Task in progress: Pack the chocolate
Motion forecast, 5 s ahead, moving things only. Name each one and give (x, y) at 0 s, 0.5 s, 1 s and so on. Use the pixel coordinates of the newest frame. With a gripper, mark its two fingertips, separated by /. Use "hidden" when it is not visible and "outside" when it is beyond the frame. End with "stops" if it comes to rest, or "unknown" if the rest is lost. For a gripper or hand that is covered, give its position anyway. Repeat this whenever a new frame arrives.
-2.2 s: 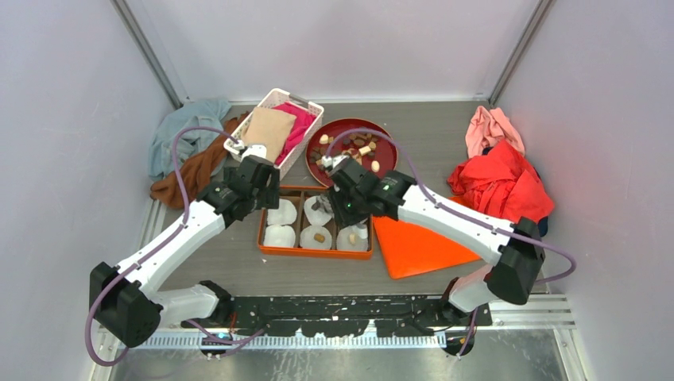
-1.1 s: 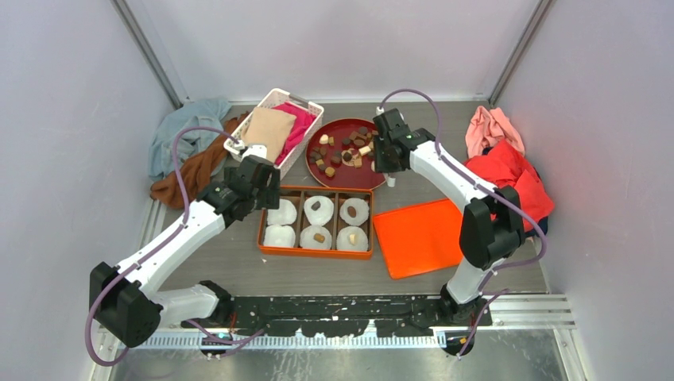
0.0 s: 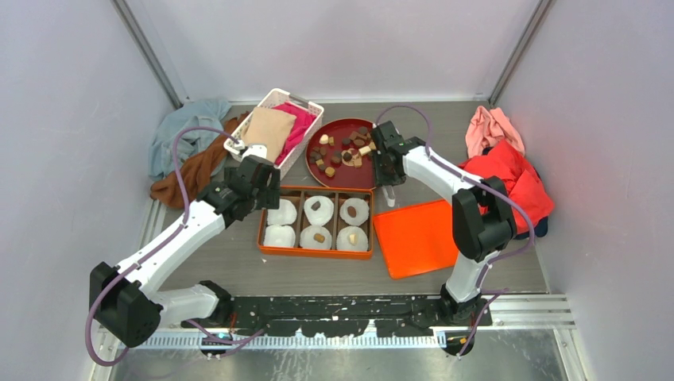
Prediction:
metal tongs: (383, 181) (374, 179) (340, 193) (306, 221) (306, 232) (304, 238) (304, 236) (304, 232) (318, 211) (375, 160) (373, 164)
robot's left gripper: (241, 196)/(271, 197) (241, 196)/(271, 197) (234, 196)/(264, 195) (210, 200)/(240, 191) (213, 201)/(242, 192) (214, 204)/(243, 194) (215, 205)/(243, 195) (215, 205)/(243, 196) (216, 206)/(244, 197) (241, 207)/(267, 204) (248, 207)/(274, 206)
robot's right gripper: (380, 185)/(391, 184) (379, 179)/(389, 178) (335, 200)/(344, 195) (301, 231)/(309, 225) (301, 240)/(310, 234) (302, 246)/(311, 239) (302, 246)/(312, 239) (300, 240)/(309, 233) (306, 222)/(312, 218) (376, 166)/(384, 166) (369, 174)/(381, 173)

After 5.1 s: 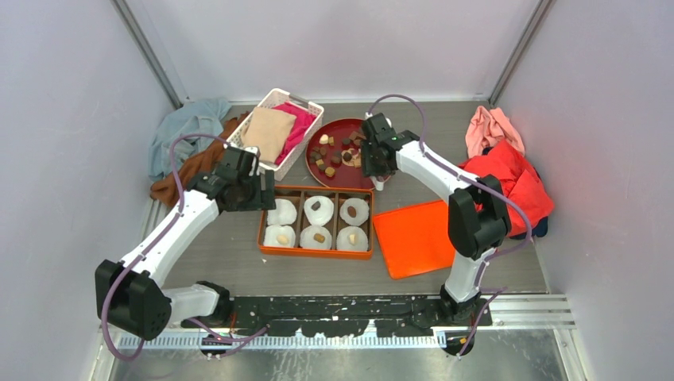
metal tongs: (372, 165) (367, 167) (362, 169) (361, 170) (362, 169) (348, 178) (315, 203) (303, 214) (299, 216) (302, 209) (313, 190)
light brown chocolate: (357, 162) hidden hidden hidden hidden hidden (294, 189) (286, 201) hidden hidden (284, 216)
robot's left gripper: (248, 207)/(274, 206) (247, 207)/(274, 205) (247, 207)/(273, 205) (247, 207)/(273, 205) (246, 206)/(273, 205) (240, 201)/(267, 198) (224, 200)/(250, 190) stops
robot's right gripper: (367, 175)/(380, 174) (362, 173)/(375, 172) (359, 178)/(371, 176) (361, 178)/(372, 176) (361, 179)/(371, 177) (350, 171)/(361, 168) (306, 216)/(315, 210) (301, 220)/(310, 213) (298, 224)/(307, 217) (298, 222)/(306, 217) (306, 191)/(314, 186)

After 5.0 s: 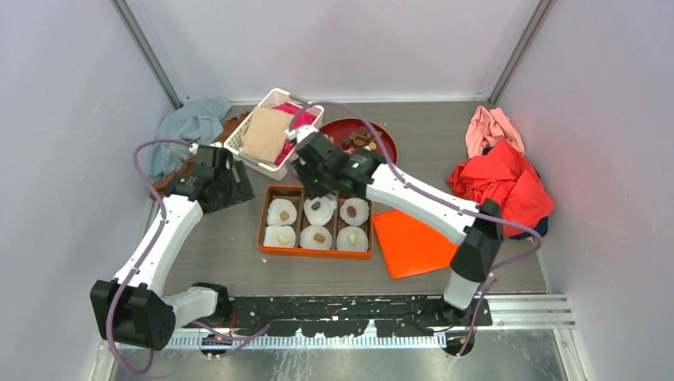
metal tongs: (314, 188) (409, 158) (422, 155) (425, 154) stops
orange lid: (434, 237) (434, 237) (434, 237) (434, 237) (434, 237) (434, 237) (433, 234) (426, 223) (382, 173) (329, 122) (304, 90)
robot's left gripper: (224, 205)/(250, 196) (225, 205)/(251, 196) (225, 205)/(251, 196) (225, 206)/(252, 197) (228, 206)/(254, 197) (229, 207)/(255, 198) (230, 206)/(255, 197) (231, 208)/(256, 199) (235, 205)/(261, 196) (260, 189)/(277, 177) (266, 173)/(270, 156)
robot's right gripper: (309, 188)/(317, 183) (409, 158)/(418, 159) (420, 156)/(427, 158) (421, 137)/(447, 145) (384, 176)/(414, 181) (387, 247)/(406, 249) (378, 254)/(392, 255) (389, 241)/(389, 241) (355, 174)/(355, 174) (308, 116)/(308, 116) (285, 74)/(285, 74)

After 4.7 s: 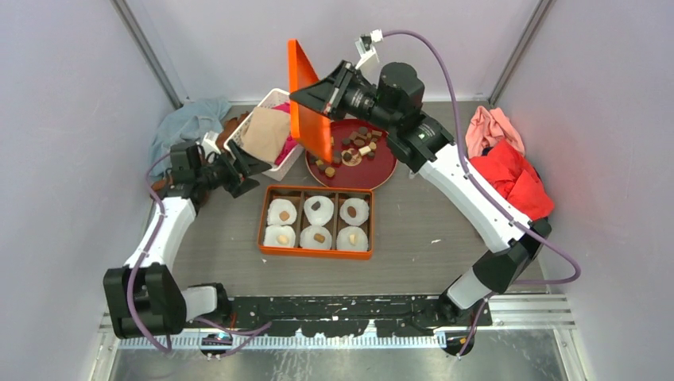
orange lid: (310, 102) (300, 81) (293, 77) (287, 82) (292, 86) (295, 90) (300, 114) (301, 133) (308, 170) (309, 194) (308, 209)
robot's left gripper: (260, 182)/(271, 166) (270, 160)/(266, 144) (272, 139)/(262, 126) (280, 135)/(270, 121) (272, 128)/(265, 118) (249, 119)/(244, 114) (240, 114)/(238, 111) (240, 119)/(237, 117) (255, 168)/(248, 158) (260, 200)/(260, 186) (256, 219)/(264, 204)
robot's right gripper: (293, 95)/(293, 95) (293, 65)/(293, 65) (297, 59)/(297, 59) (295, 61)/(295, 61) (311, 63)/(311, 63) (343, 74)/(343, 74) (354, 92)/(343, 108) (353, 123)/(353, 128) (353, 155)/(354, 159) (350, 181)/(351, 185) (347, 190)/(347, 193)

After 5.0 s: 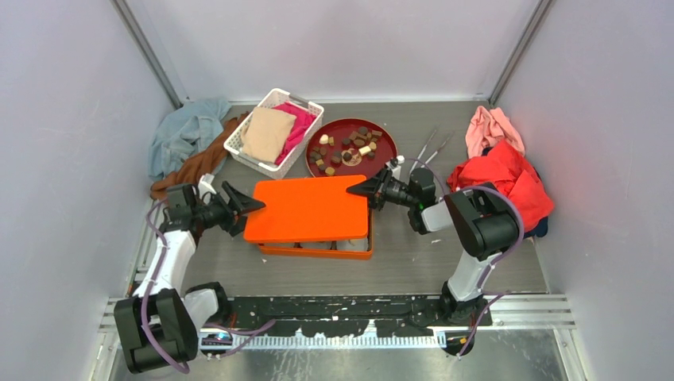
orange lid: (307, 209) (311, 211) (314, 213) (315, 215) (317, 220) (318, 221) stops
robot's left gripper: (257, 220)/(264, 204) (260, 222)/(271, 207) (254, 219)/(267, 205) (254, 221)/(268, 207) (259, 223)/(273, 210) (260, 223)/(275, 210) (268, 217)/(283, 207) (256, 211)/(274, 201) (270, 211)/(285, 200) (275, 208)/(289, 198) (277, 209)/(291, 199)
robot's right gripper: (347, 189)/(347, 193) (350, 193)/(350, 197) (353, 196)/(354, 199) (355, 198)/(356, 201) (361, 207)/(371, 216) (373, 201)/(389, 210) (372, 211)/(389, 221) (370, 216)/(387, 224) (374, 220)/(382, 223) (381, 217)/(388, 219) (376, 200)/(379, 200)

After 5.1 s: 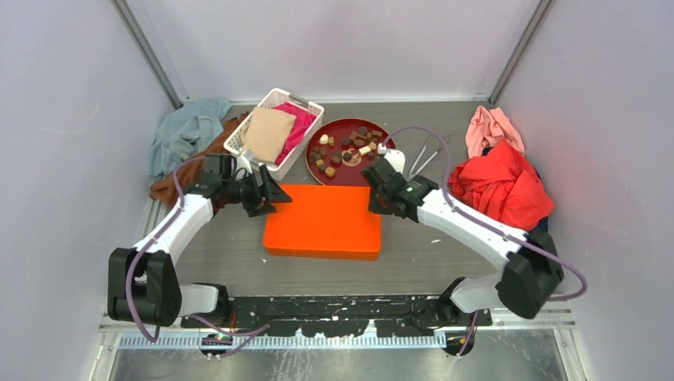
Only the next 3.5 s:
robot's left gripper: (277, 209)/(291, 199) (278, 210)/(292, 200) (277, 199)/(291, 190) (278, 201)/(292, 191) (279, 201)/(293, 192) (274, 222)/(290, 214) (271, 215)/(290, 209) (257, 174)/(281, 171)
robot's right gripper: (375, 205)/(377, 205) (375, 196)/(376, 196) (376, 186)/(377, 186) (377, 183)/(378, 183) (376, 206)/(377, 206) (368, 231)/(369, 231) (368, 214)/(372, 214) (376, 168)/(406, 173)

